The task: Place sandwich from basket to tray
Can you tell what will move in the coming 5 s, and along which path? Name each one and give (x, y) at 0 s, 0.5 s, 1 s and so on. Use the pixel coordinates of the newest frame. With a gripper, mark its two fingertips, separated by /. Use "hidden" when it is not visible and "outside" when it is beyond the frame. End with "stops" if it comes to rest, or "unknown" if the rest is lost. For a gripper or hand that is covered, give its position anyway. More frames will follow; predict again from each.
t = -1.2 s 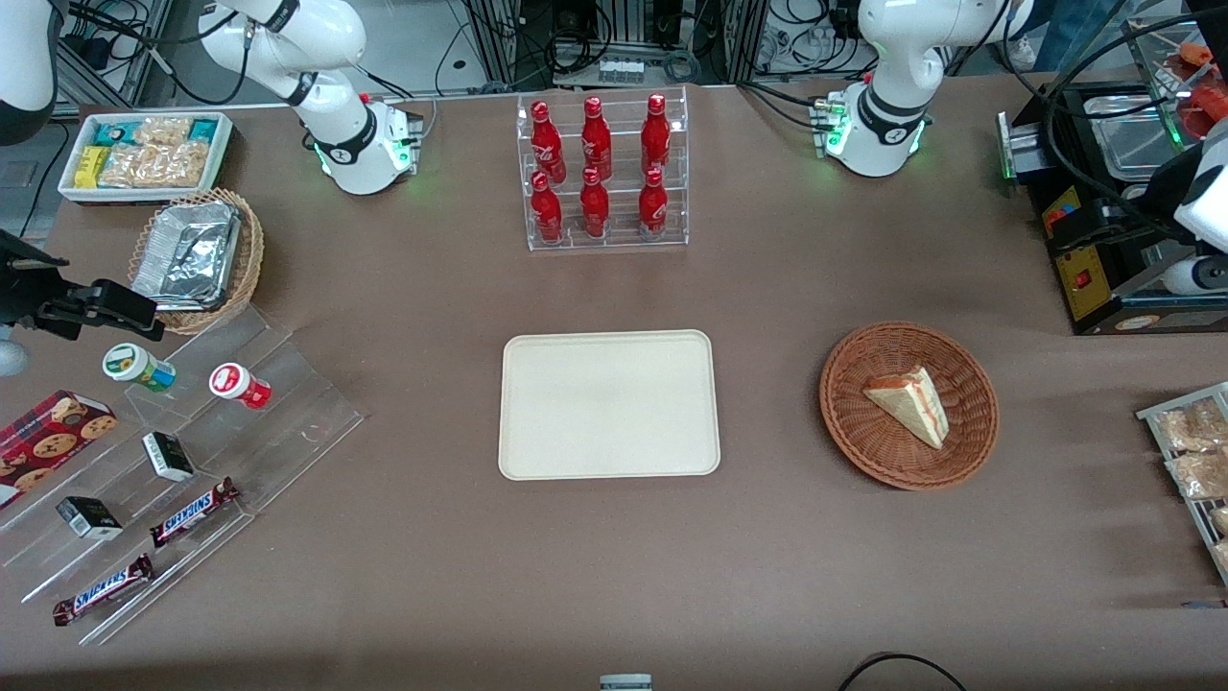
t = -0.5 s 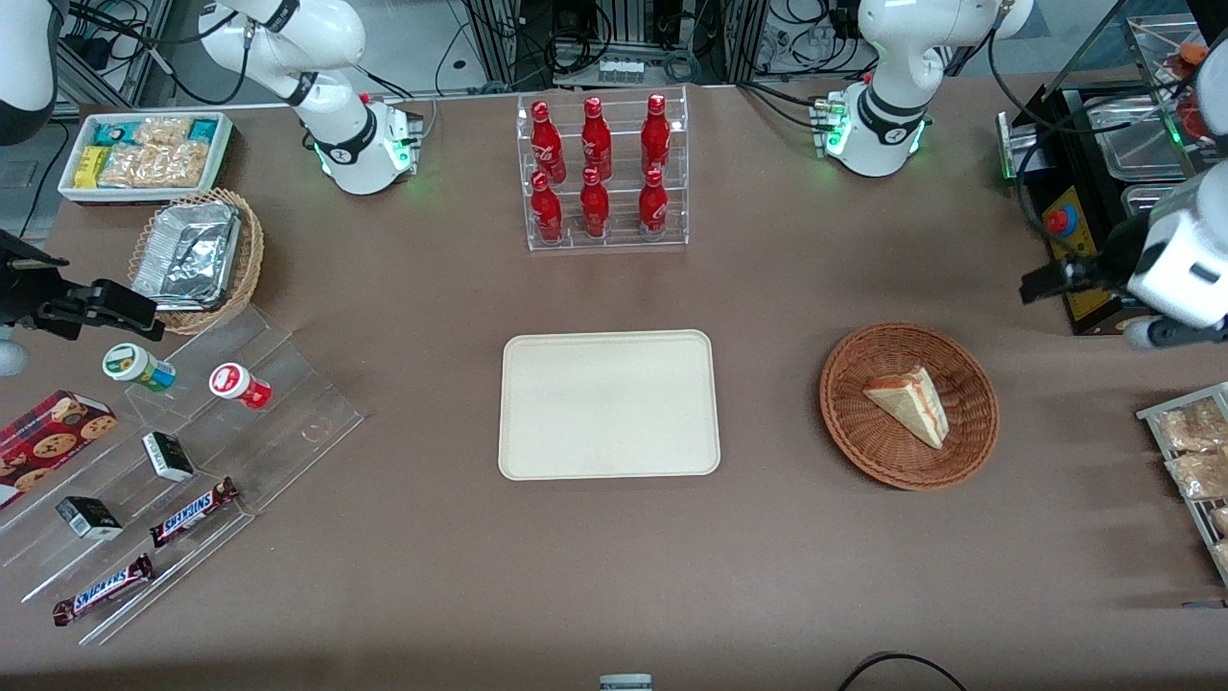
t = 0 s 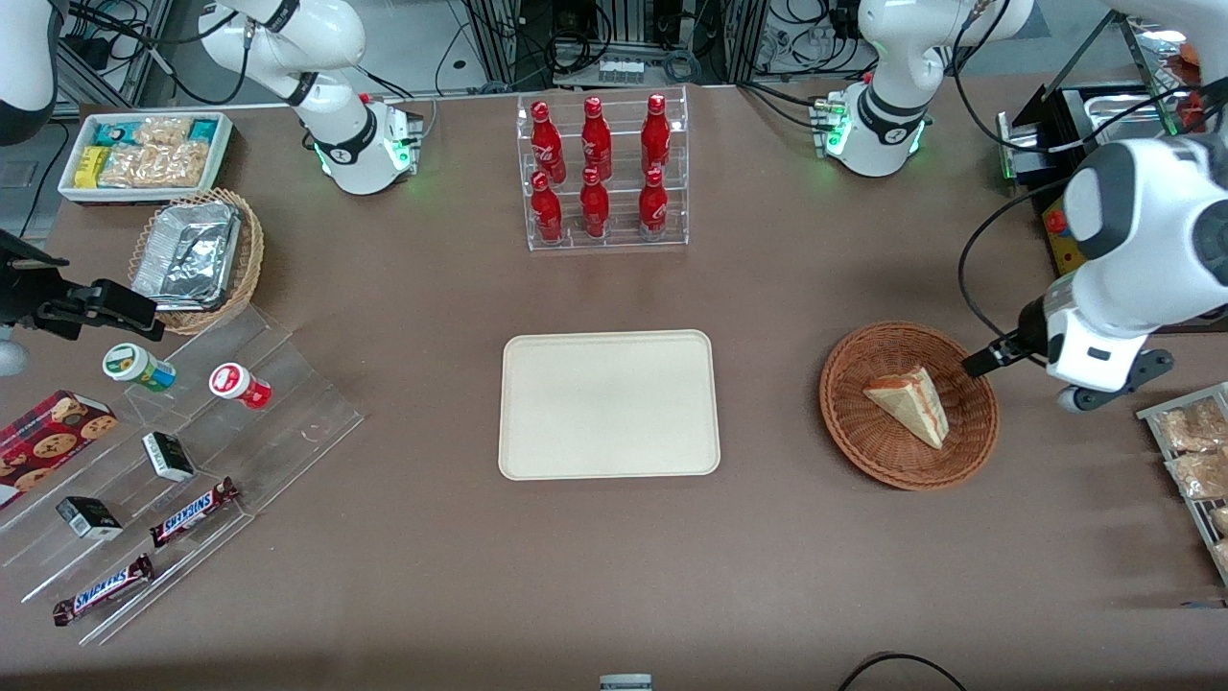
triangular sandwich: (911, 405) (911, 405) (911, 405) (911, 406) (911, 405) (905, 386) (782, 387) (677, 393) (635, 403) (626, 400) (618, 397)
gripper: (968, 369)/(1020, 342) (930, 397)/(970, 363) (912, 404)/(946, 369) (896, 401)/(928, 370) (904, 396)/(915, 386) (898, 361)/(906, 356) (773, 348)/(782, 345) (664, 357)/(673, 355) (627, 376)/(635, 375) (614, 372)/(622, 371) (598, 377)/(635, 373)

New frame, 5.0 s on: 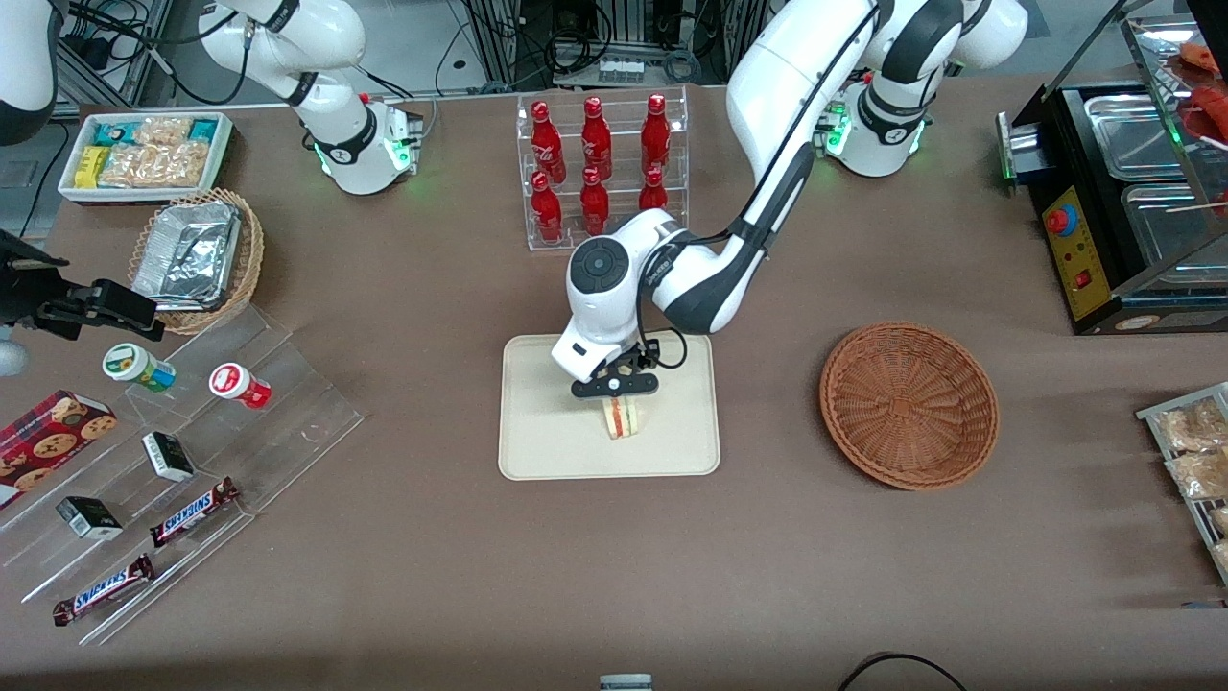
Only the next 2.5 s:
gripper: (598, 377)/(635, 373) (626, 372)/(685, 355) (753, 354)/(813, 319) (887, 326)/(957, 295) (1042, 251)/(1121, 238) (1064, 204)/(1142, 196)

